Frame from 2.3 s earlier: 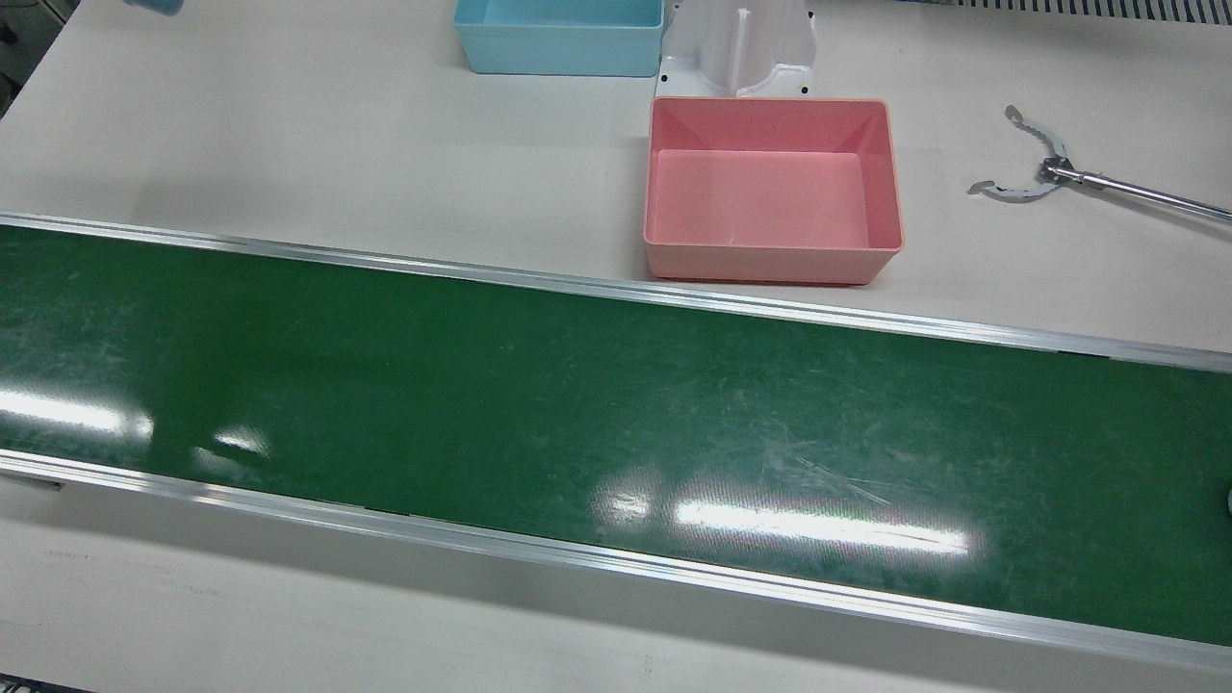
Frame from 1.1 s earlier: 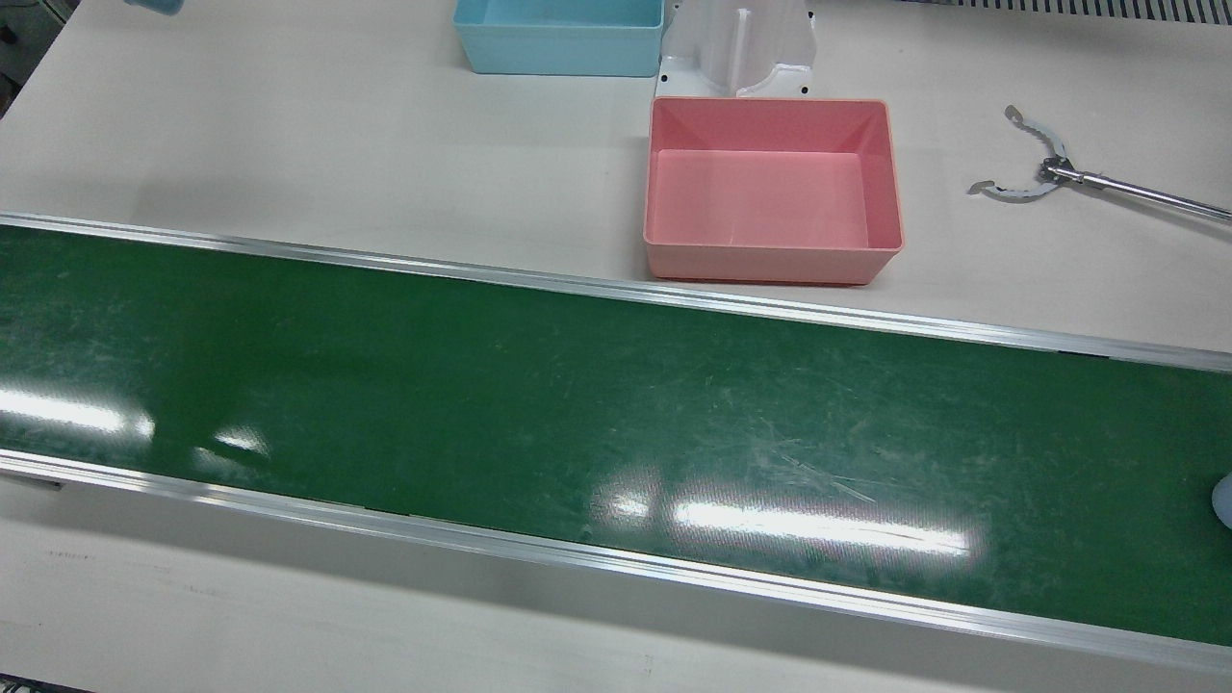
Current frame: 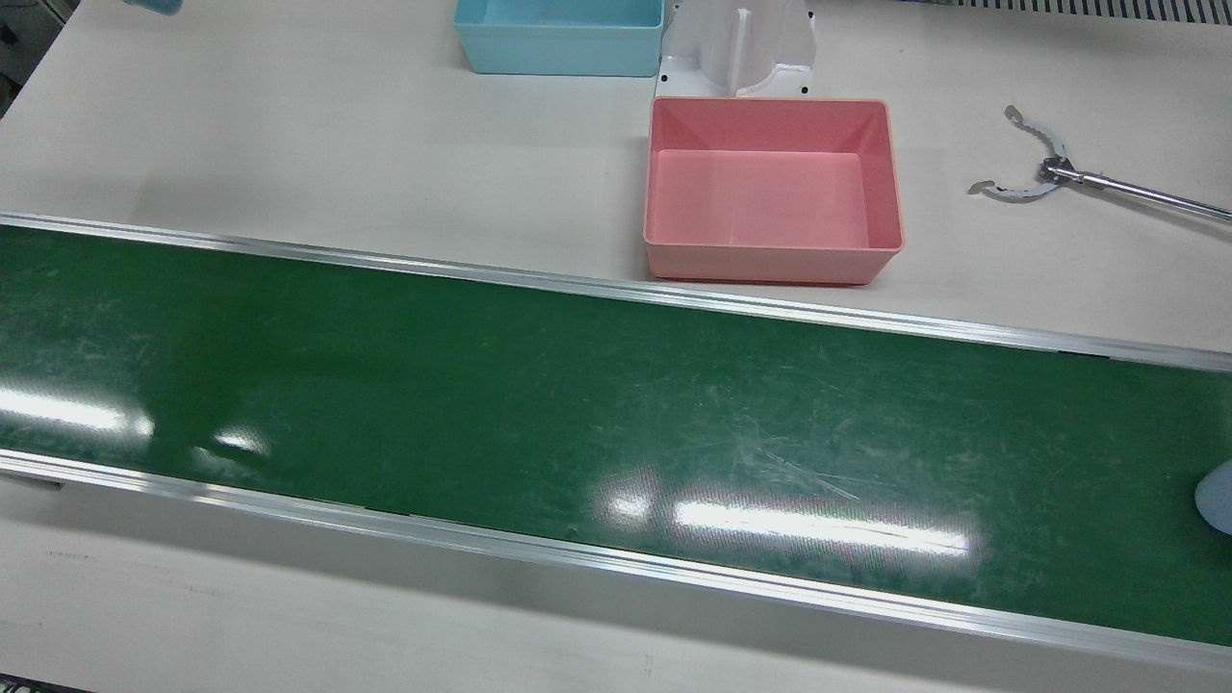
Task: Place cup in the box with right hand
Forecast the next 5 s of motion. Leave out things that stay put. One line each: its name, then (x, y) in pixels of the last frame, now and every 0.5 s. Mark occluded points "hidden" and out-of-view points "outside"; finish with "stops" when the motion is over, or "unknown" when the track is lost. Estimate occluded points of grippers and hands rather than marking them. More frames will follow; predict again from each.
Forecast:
blue plastic cup: (1217, 497) (1214, 495) (1212, 492) (1209, 490) (1207, 489) (1204, 487) (1200, 486) (1197, 484) (1194, 482) stops

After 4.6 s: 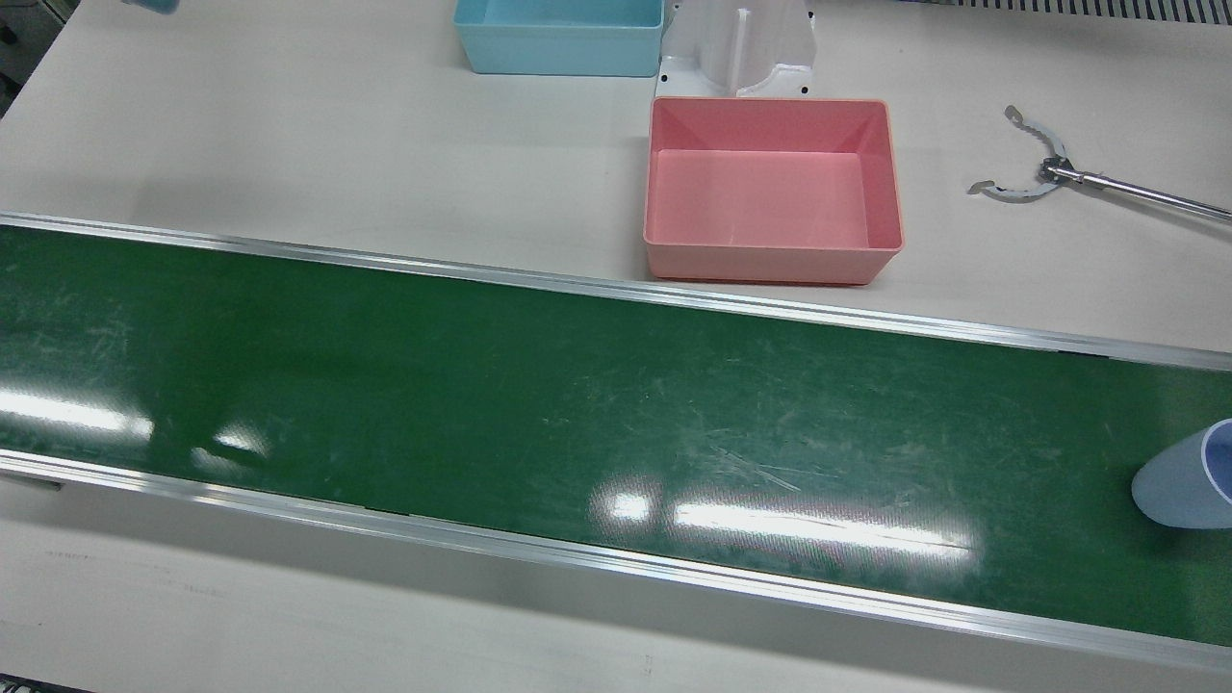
blue plastic cup: (1190, 477) (1186, 475) (1183, 473) (1180, 472) (1177, 471) (1173, 470) (1169, 468) (1165, 467) (1160, 465) (1155, 464) (1148, 463)

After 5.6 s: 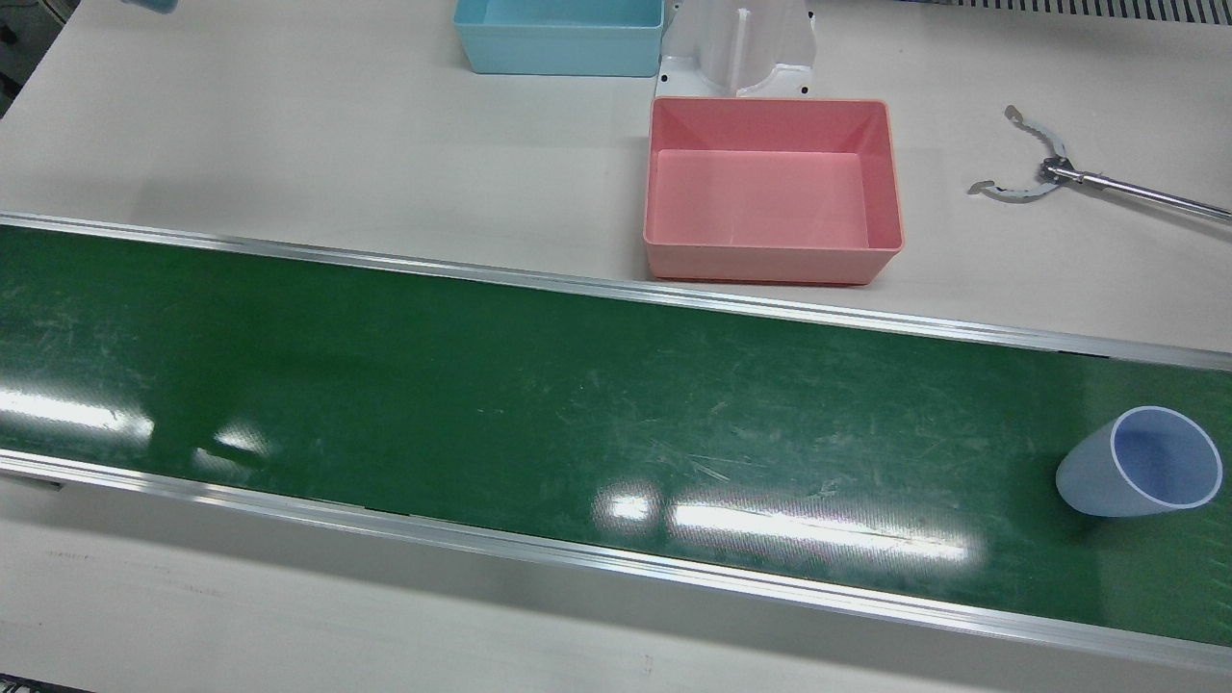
blue plastic cup: (1140, 462) (1132, 461) (1124, 459) (1116, 458) (1110, 458) (1104, 457) (1097, 456) (1089, 454) (1080, 453) (1074, 452) (1068, 452)

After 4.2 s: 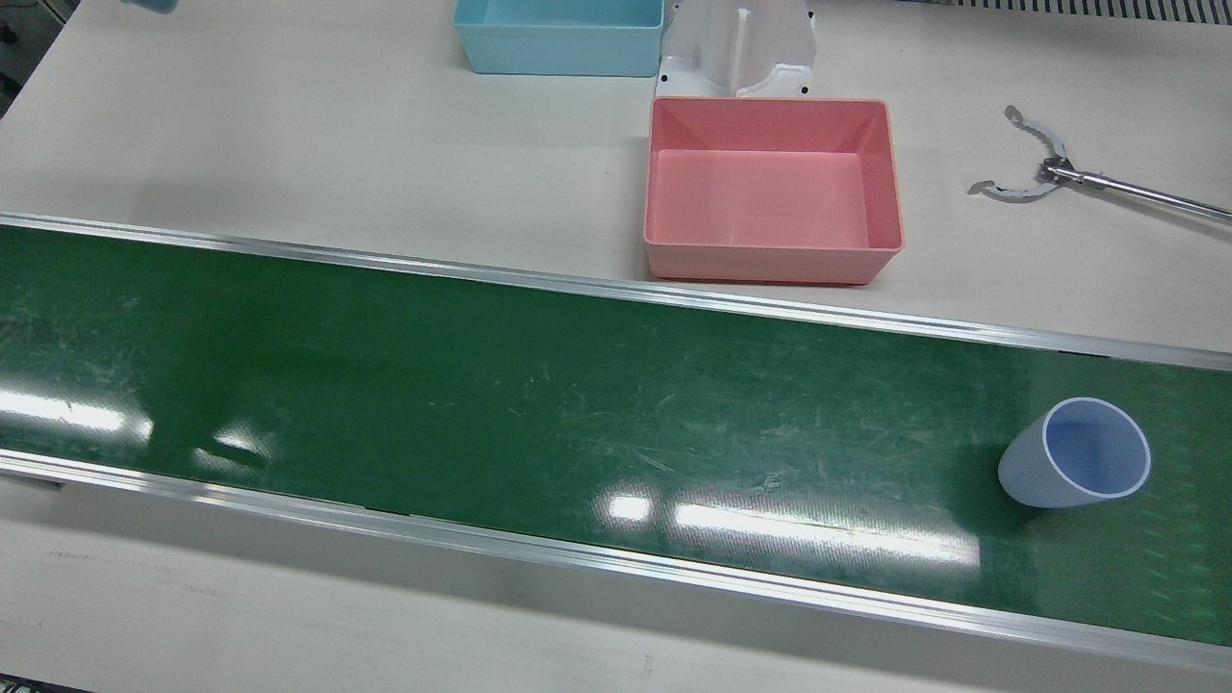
blue plastic cup: (1076, 452) (1071, 452) (1064, 452) (1056, 451) (1049, 450) (1042, 448) (1035, 447) (1026, 446) (1017, 445) (1009, 444) (1005, 443)

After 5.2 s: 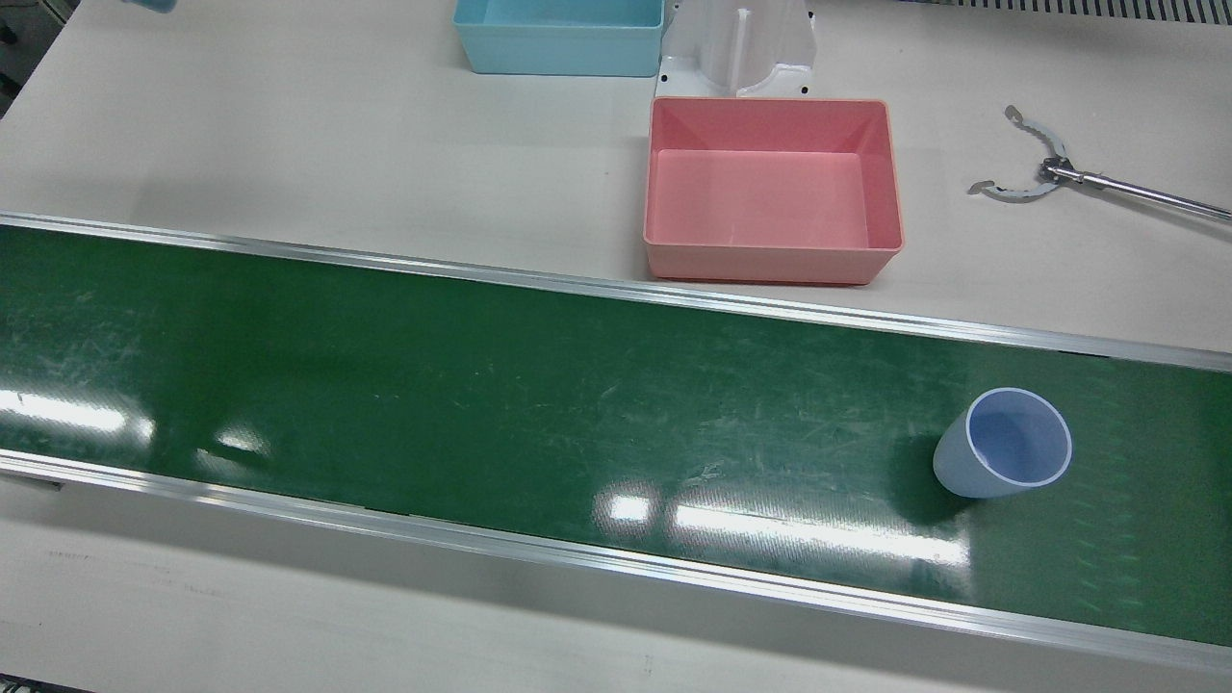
blue plastic cup: (1003, 443) (996, 441) (989, 440) (981, 439) (974, 438) (966, 437) (958, 436) (950, 435) (942, 433) (936, 432) (930, 431)

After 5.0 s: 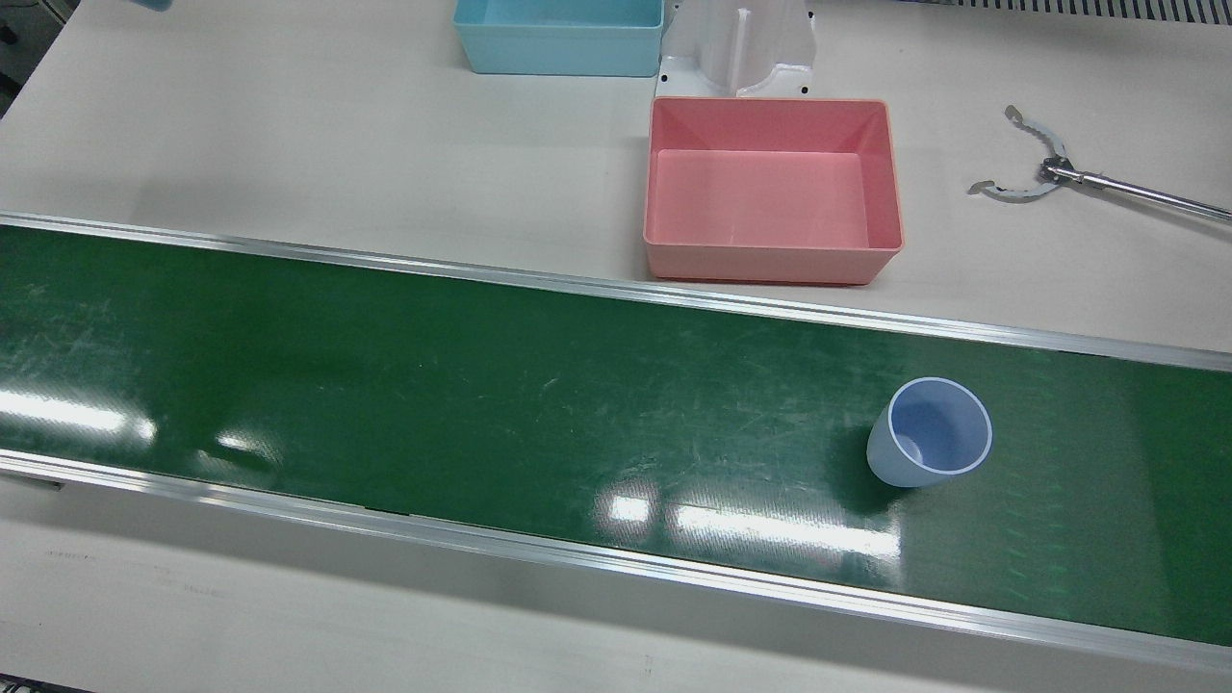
blue plastic cup: (930, 431) (921, 430) (913, 429) (906, 428) (898, 427) (892, 426) (886, 425) (878, 424) (870, 424) (864, 422) (857, 421)

